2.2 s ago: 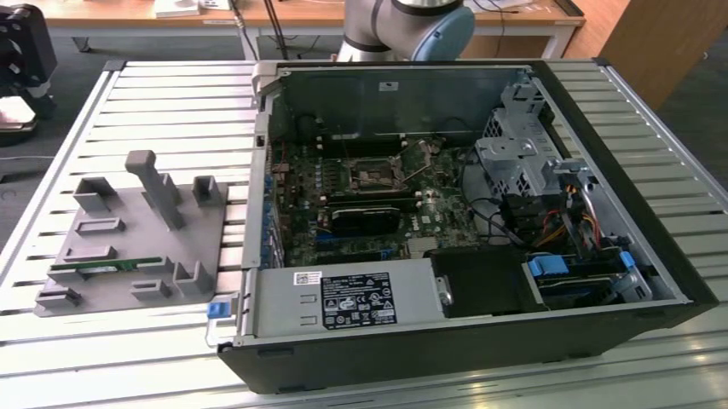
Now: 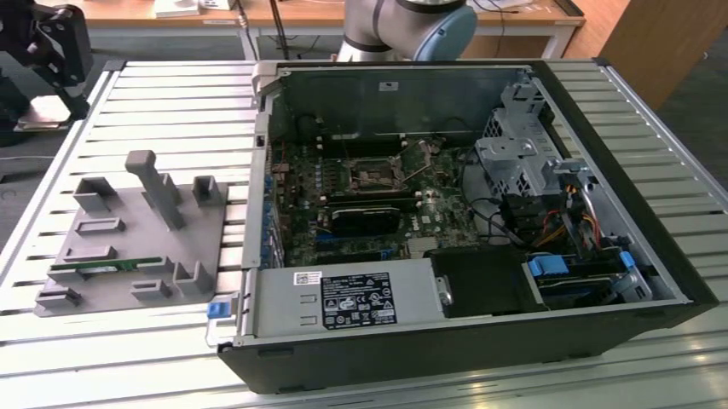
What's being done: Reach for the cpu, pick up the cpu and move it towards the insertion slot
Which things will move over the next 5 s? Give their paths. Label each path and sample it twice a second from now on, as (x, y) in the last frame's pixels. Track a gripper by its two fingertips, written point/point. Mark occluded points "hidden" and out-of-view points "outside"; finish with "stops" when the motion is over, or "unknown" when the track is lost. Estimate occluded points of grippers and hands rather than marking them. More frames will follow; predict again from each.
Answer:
square silver CPU: (44, 112) (57, 112) (69, 112) (82, 111) (92, 111) (100, 110) (107, 110) (120, 110) (134, 109) (149, 109) (166, 108)
gripper: (85, 109)/(35, 110) (98, 108)/(49, 110) (110, 108)/(61, 109) (119, 108)/(71, 109) (128, 108)/(80, 109) (135, 108)/(87, 109) (142, 107)/(94, 108) (151, 107)/(103, 108) (165, 107)/(118, 108) (182, 106)/(136, 107) (198, 106)/(152, 107)

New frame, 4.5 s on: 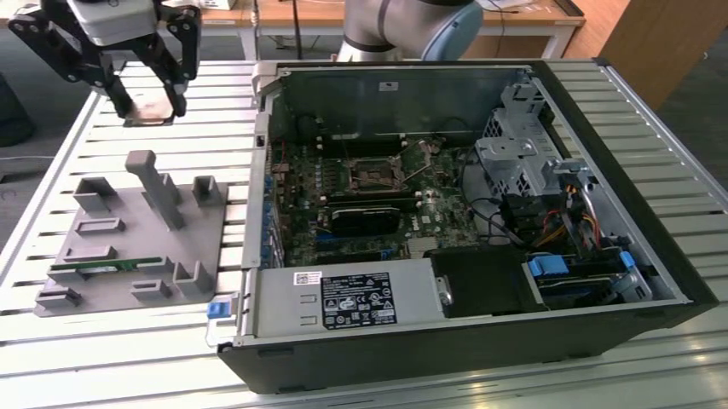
square silver CPU: (149, 109) (166, 108) (183, 108) (199, 108) (214, 107) (229, 107) (243, 107) (258, 105) (271, 104) (275, 98) (279, 93)
gripper: (182, 106)/(136, 107) (198, 106)/(152, 107) (215, 105)/(169, 106) (230, 105)/(185, 106) (244, 104)/(199, 106) (257, 104)/(213, 105) (272, 104)/(228, 105) (287, 103)/(244, 104) (298, 101)/(255, 102) (301, 95)/(259, 96) (305, 91)/(263, 92)

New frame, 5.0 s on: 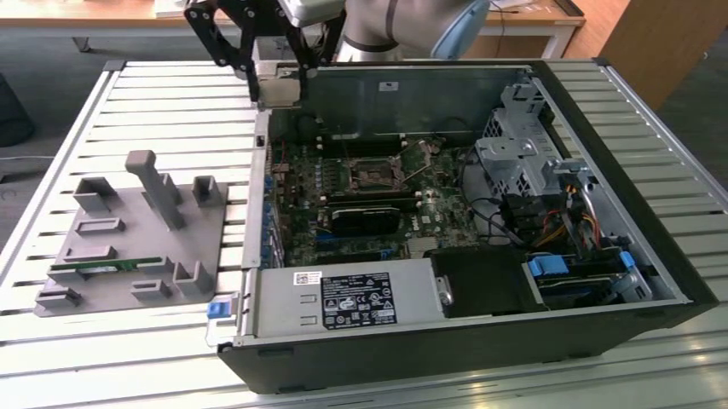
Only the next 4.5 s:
square silver CPU: (279, 93) (288, 91) (297, 89) (305, 87) (311, 83) (317, 80) (322, 76) (339, 76) (356, 77) (374, 77)
gripper: (305, 91)/(263, 92) (313, 88)/(271, 89) (321, 86)/(281, 87) (330, 84)/(290, 85) (337, 82)/(297, 83) (341, 78)/(301, 79) (344, 75)/(306, 76) (360, 74)/(322, 75) (377, 75)/(340, 75) (394, 75)/(357, 76)

